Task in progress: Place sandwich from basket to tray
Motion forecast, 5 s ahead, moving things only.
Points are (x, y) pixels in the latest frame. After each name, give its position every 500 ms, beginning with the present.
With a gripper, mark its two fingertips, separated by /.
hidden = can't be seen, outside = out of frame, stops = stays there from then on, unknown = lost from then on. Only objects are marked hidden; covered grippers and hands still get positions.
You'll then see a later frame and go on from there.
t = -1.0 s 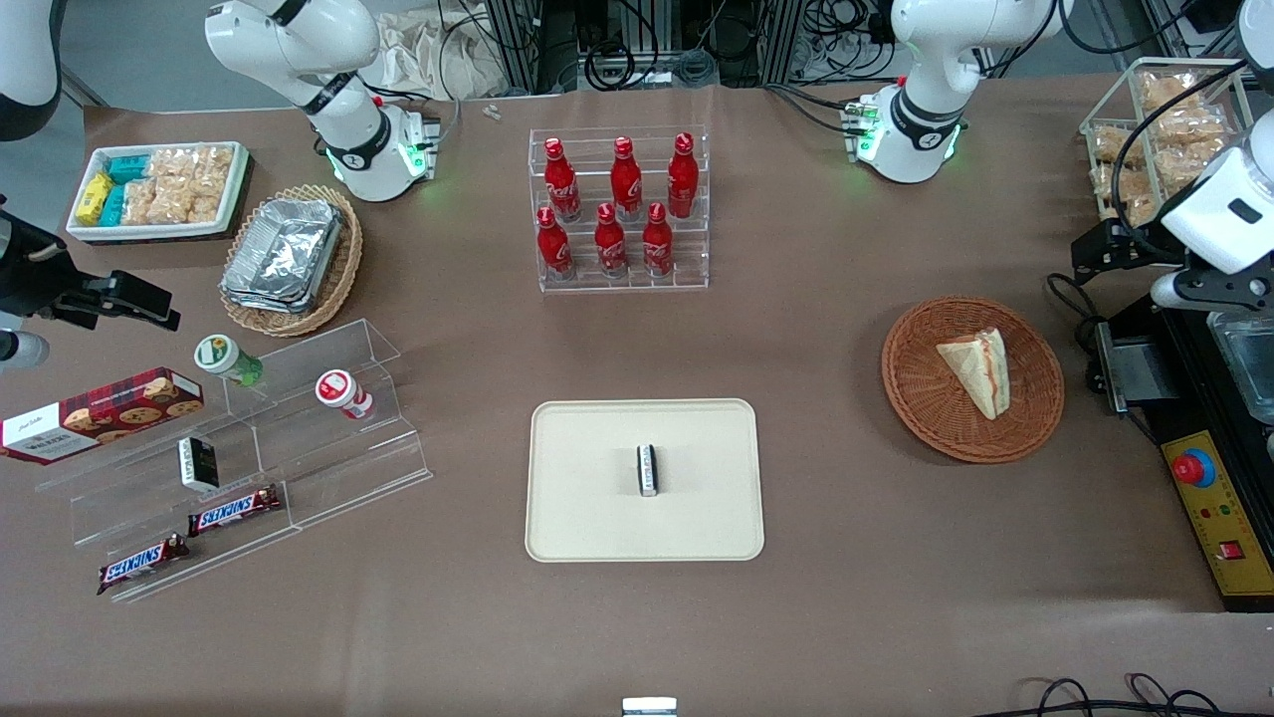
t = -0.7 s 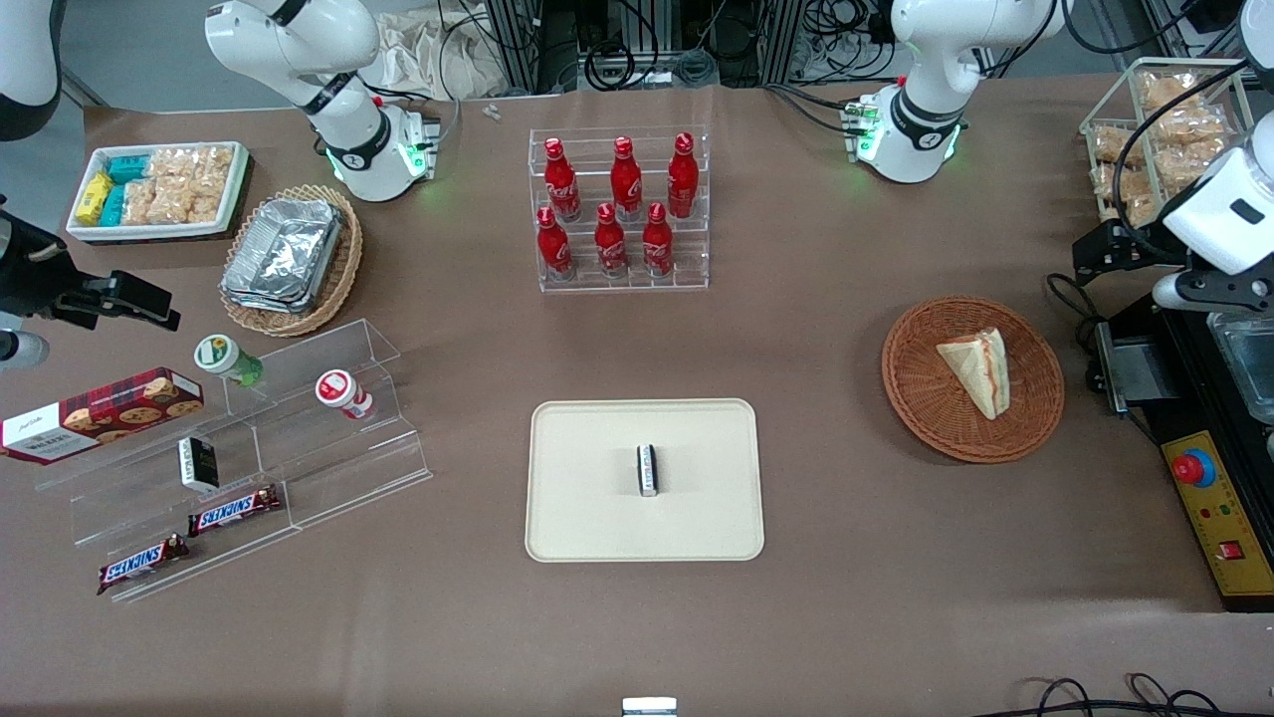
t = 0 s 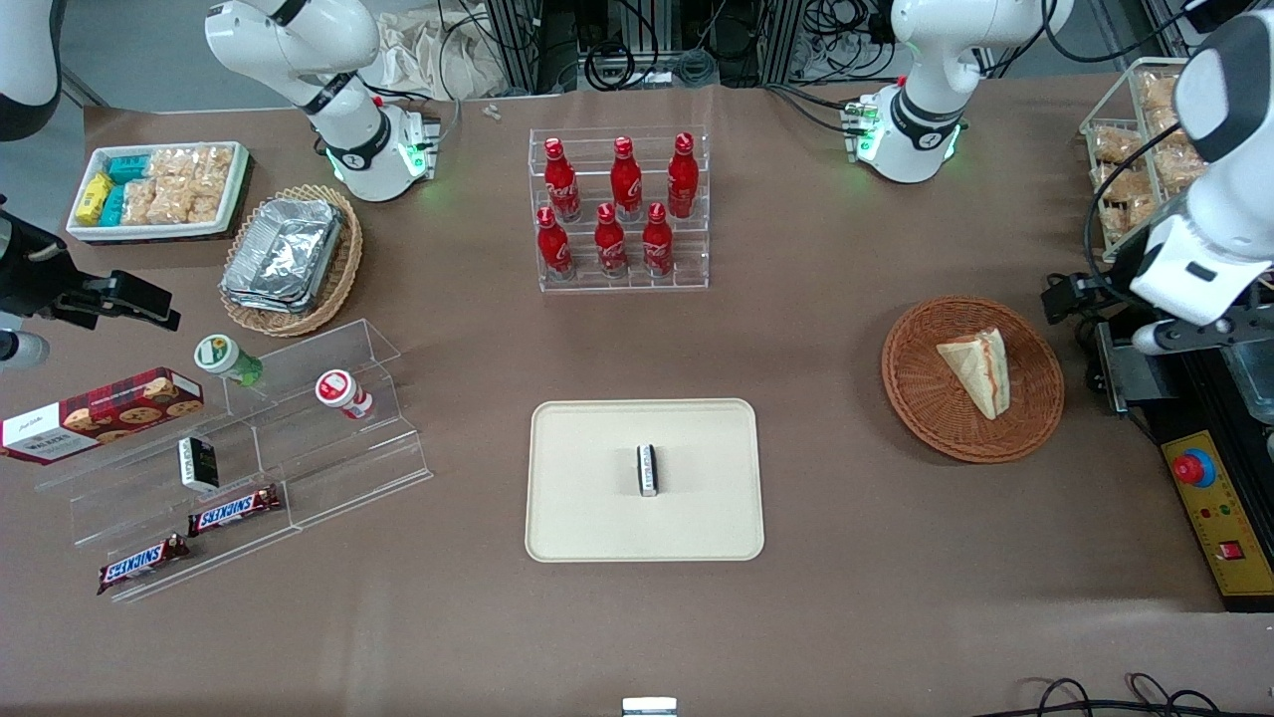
triangular sandwich: (977, 370) (977, 370) (977, 370) (977, 370) (978, 370) (980, 370) (993, 365) (1034, 342) (1020, 338) (882, 382) (759, 426)
gripper: (1049, 320)/(1122, 308) (1000, 346)/(1055, 321) (974, 350)/(1023, 326) (971, 353)/(1017, 329) (965, 359)/(1008, 335) (976, 356)/(994, 345) (984, 352)/(993, 347) (1044, 322)/(1055, 316) (1024, 307)/(1039, 302) (850, 345)/(864, 343) (754, 402)/(766, 401)

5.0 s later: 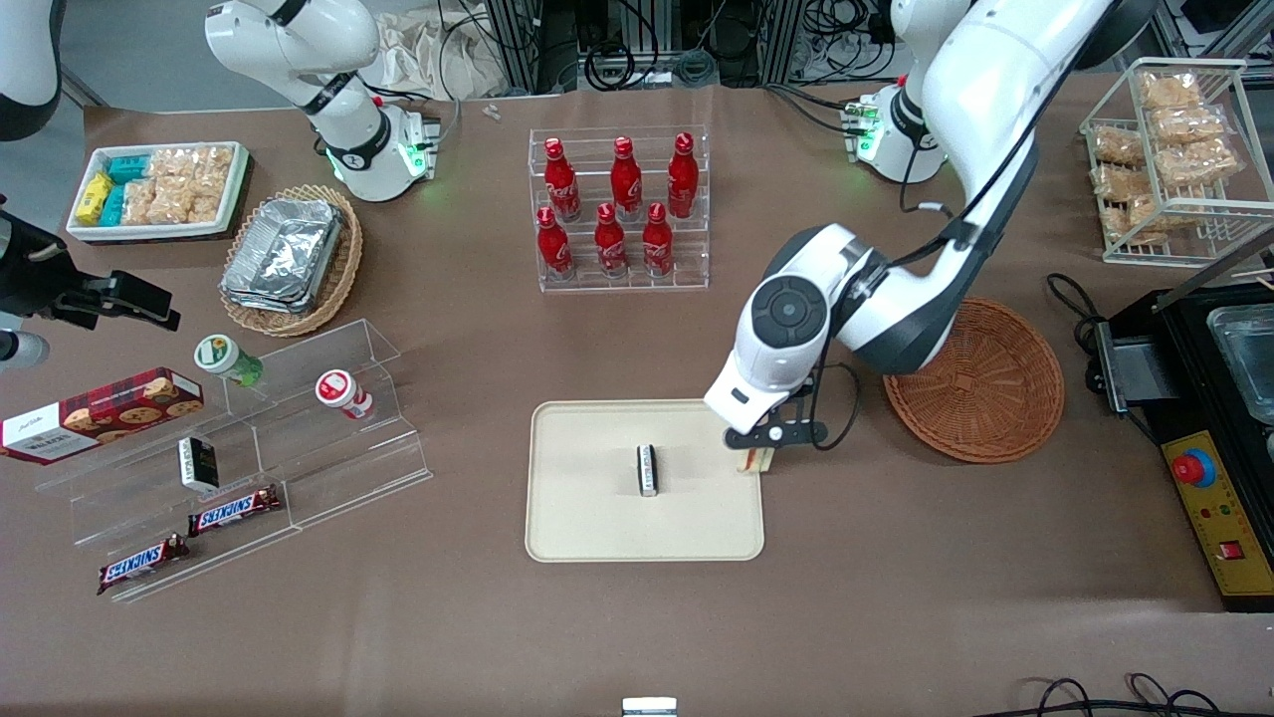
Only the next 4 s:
triangular sandwich: (754, 430) (733, 461) (733, 470) stops
gripper: (751, 406)/(763, 405) (732, 444)/(743, 443) (731, 453)/(744, 452) (710, 457)/(758, 454) (706, 458)/(761, 454) (738, 456)/(800, 447) (838, 436)/(909, 423) (984, 383)/(1065, 382) (1057, 357)/(1138, 362)

